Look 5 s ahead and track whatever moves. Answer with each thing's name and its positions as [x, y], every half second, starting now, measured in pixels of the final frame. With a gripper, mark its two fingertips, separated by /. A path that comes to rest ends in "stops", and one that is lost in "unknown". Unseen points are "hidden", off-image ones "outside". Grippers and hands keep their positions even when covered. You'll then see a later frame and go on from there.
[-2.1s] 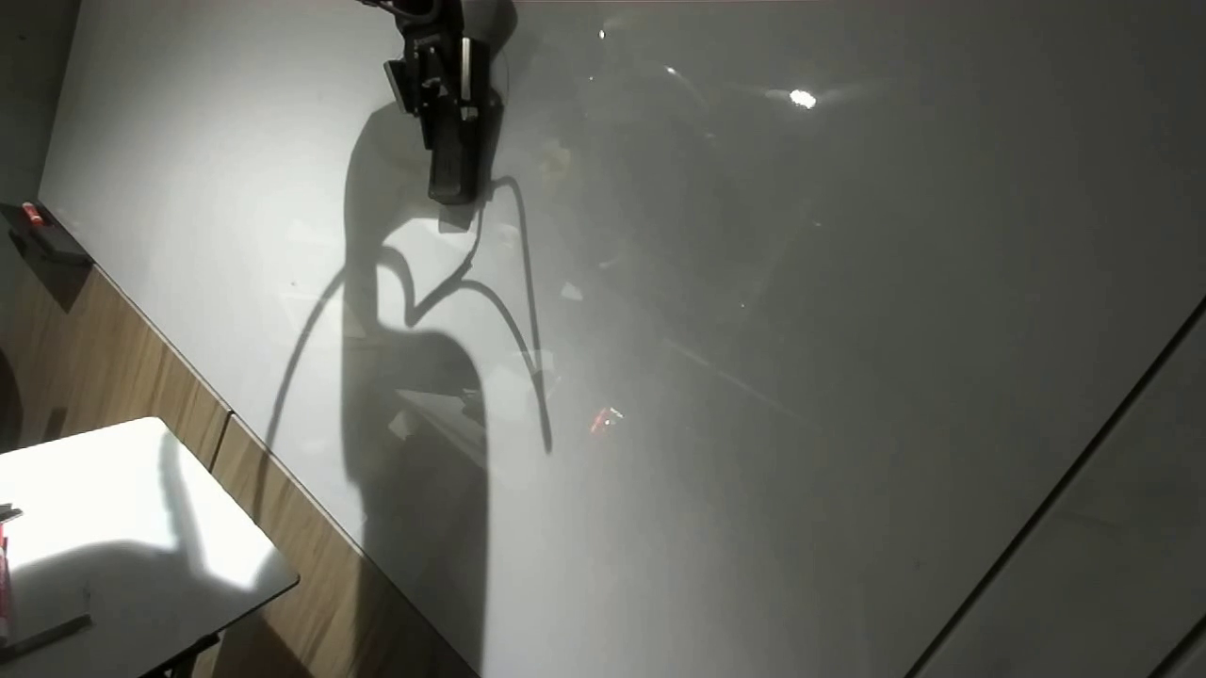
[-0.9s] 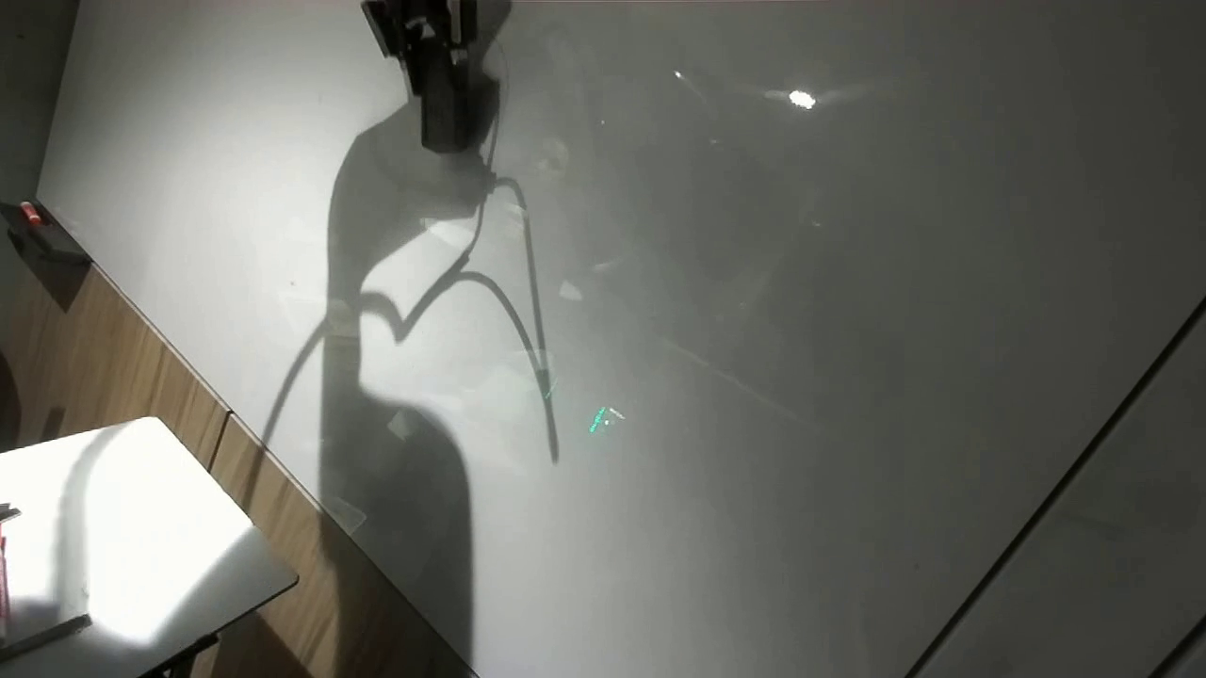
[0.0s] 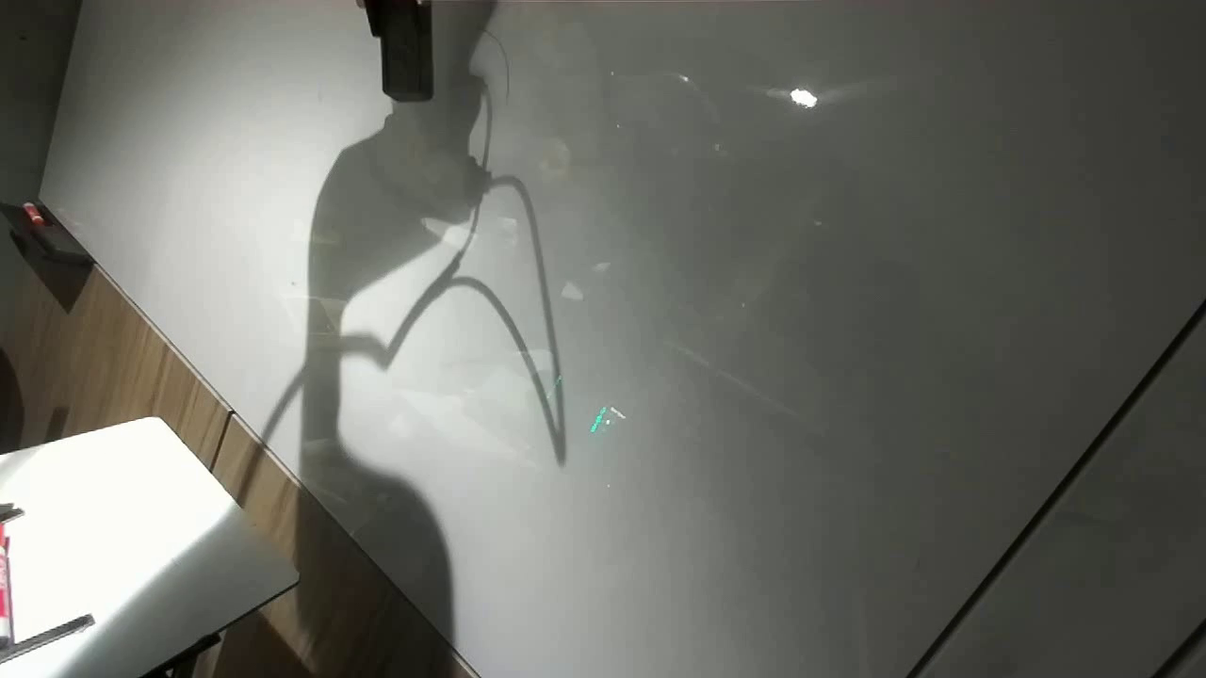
black whiteboard eraser: [407, 49] [433, 91] [453, 93] [517, 79] [567, 59] [402, 36] [327, 31] [362, 39] [371, 34] stops
gripper: [423, 32]/[386, 37] [453, 87]/[418, 91] [462, 88]/[428, 93] [552, 52]/[517, 64] [599, 39]/[559, 51] [408, 19]/[374, 23] [337, 17]/[303, 20] [376, 23]/[344, 32] [383, 15]/[352, 26] [380, 9]/[349, 20] [385, 20]/[356, 32]

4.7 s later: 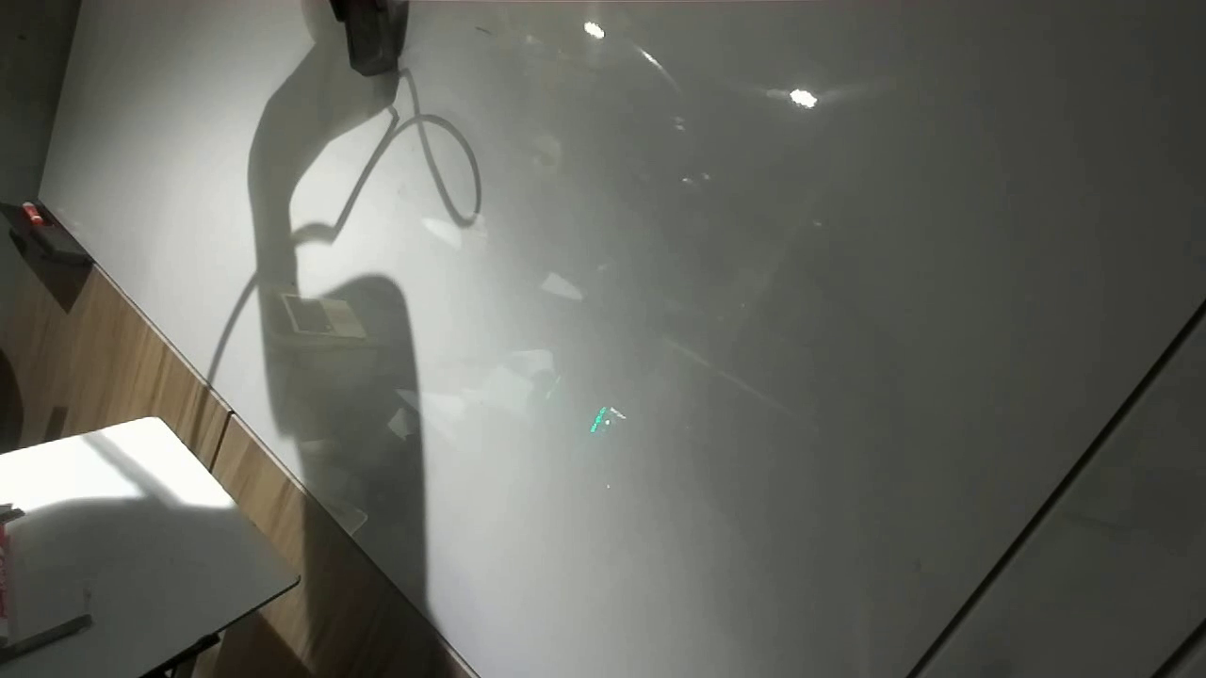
black whiteboard eraser: [367, 32] [374, 36] [380, 40] [386, 43] [386, 41] [383, 40] [384, 40] [384, 40] [412, 58] [442, 78] [448, 72]
gripper: [380, 10]/[350, 21] [387, 24]/[358, 36] [390, 25]/[361, 37] [397, 21]/[370, 35] [397, 15]/[372, 32] [387, 16]/[363, 33] [391, 15]/[367, 33] [391, 15]/[367, 33] [376, 14]/[351, 30] [438, 57]/[410, 70] [475, 62]/[445, 75]

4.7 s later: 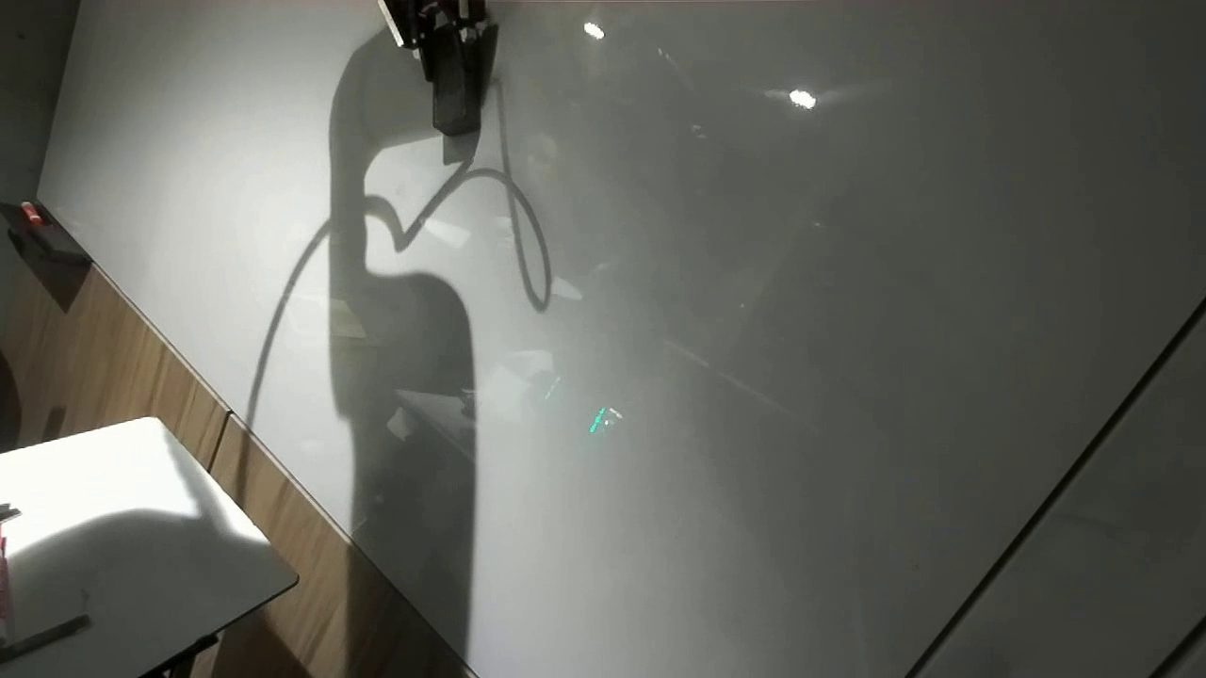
black whiteboard eraser: [456, 87] [440, 59] [425, 32] [413, 16] [384, 26] [317, 71] [347, 79] [394, 59] [475, 41] [507, 68] [389, 144]
gripper: [470, 69]/[439, 82] [473, 30]/[443, 43] outside outside [397, 7]/[365, 15] [326, 61]/[295, 66] [363, 67]/[334, 75] [409, 42]/[379, 53] [490, 15]/[459, 31] [526, 42]/[494, 57] [390, 106]/[355, 110]

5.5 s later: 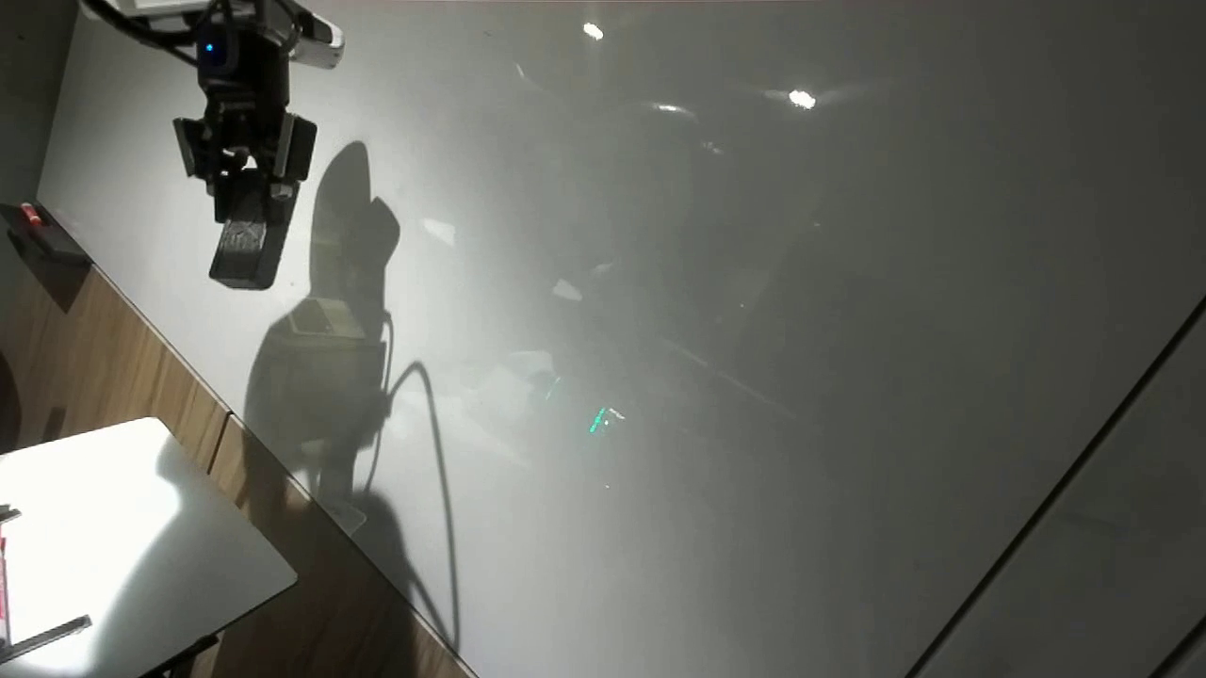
black whiteboard eraser: [253, 230] [172, 357] [121, 424] [121, 435] [131, 447] [146, 462] [160, 482] [174, 502] stops
gripper: [277, 221]/[236, 221] [193, 353]/[148, 348] [149, 414]/[104, 406] [154, 426]/[111, 417] [154, 439]/[113, 428] [167, 456]/[131, 443] [170, 462]/[137, 448] [198, 467]/[148, 444] [200, 477]/[148, 451] [236, 449]/[181, 424] [246, 451]/[182, 431]

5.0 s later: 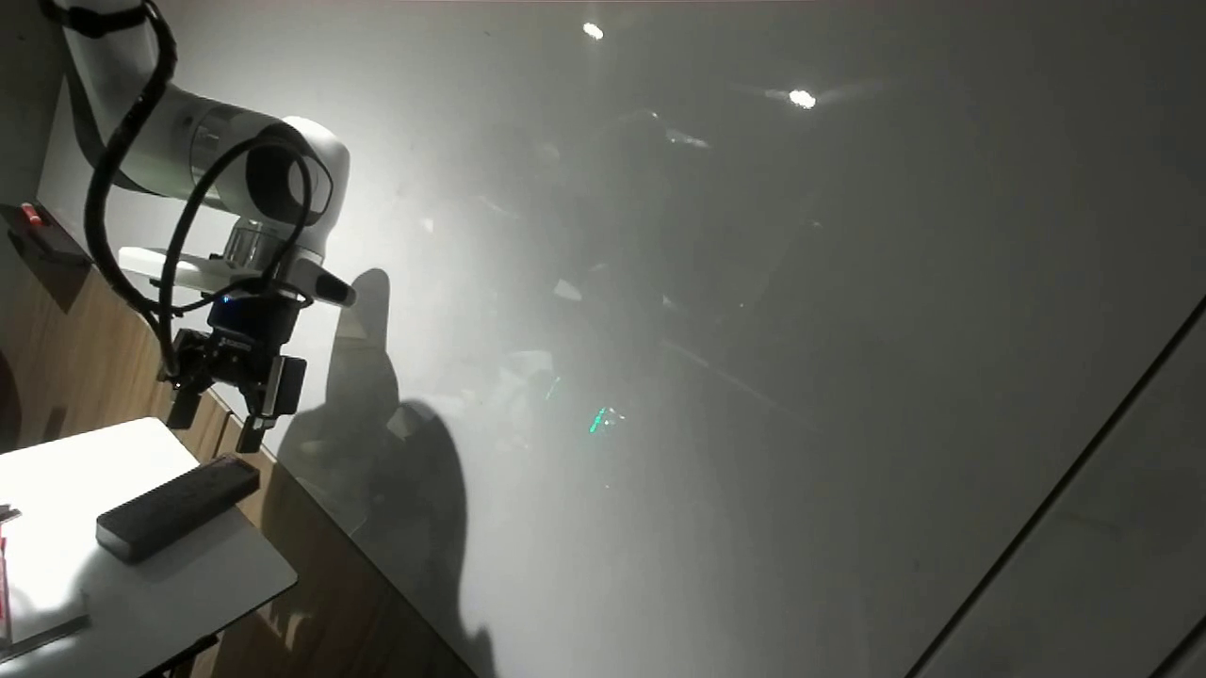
gripper: [246, 451]/[182, 431] [225, 495]/[161, 469] [208, 515]/[152, 490] [192, 517]/[154, 500] [174, 507]/[137, 491] [192, 495]/[162, 479] [183, 497]/[158, 480] [171, 504]/[146, 485] [180, 504]/[139, 473] [195, 453]/[152, 425] [199, 360]/[143, 337]

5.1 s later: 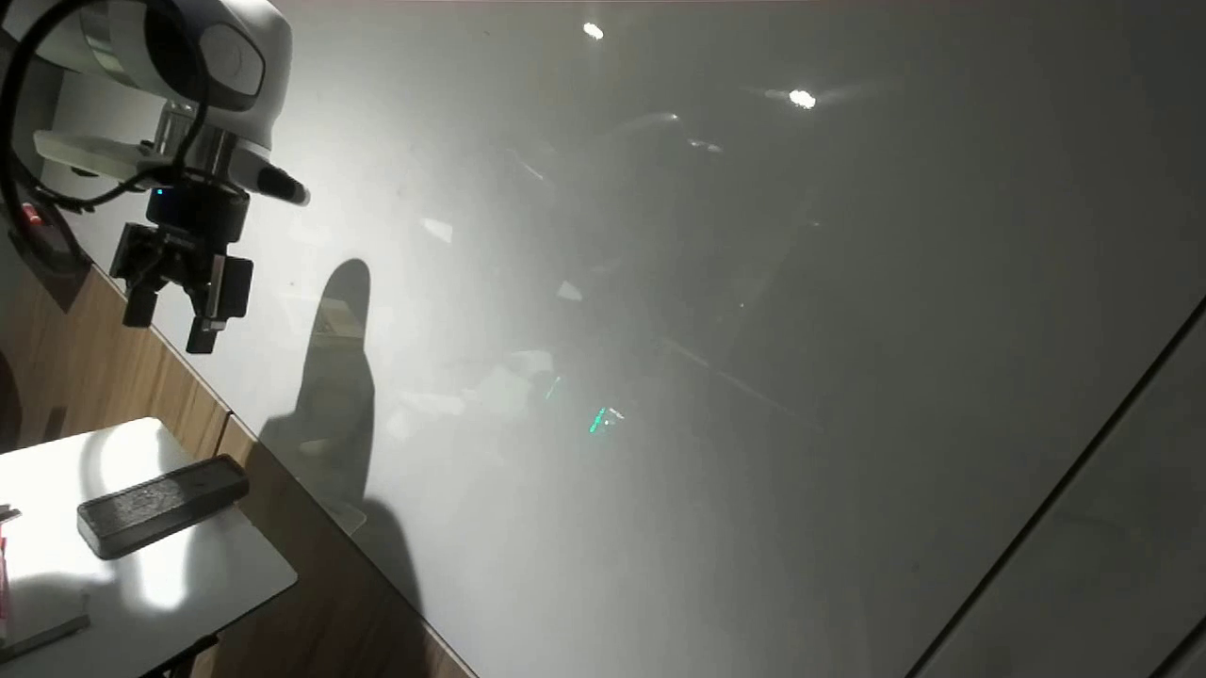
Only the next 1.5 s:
gripper: [199, 353]/[141, 329] [198, 315]/[127, 290] [191, 312]/[117, 286] [191, 312]/[117, 286]

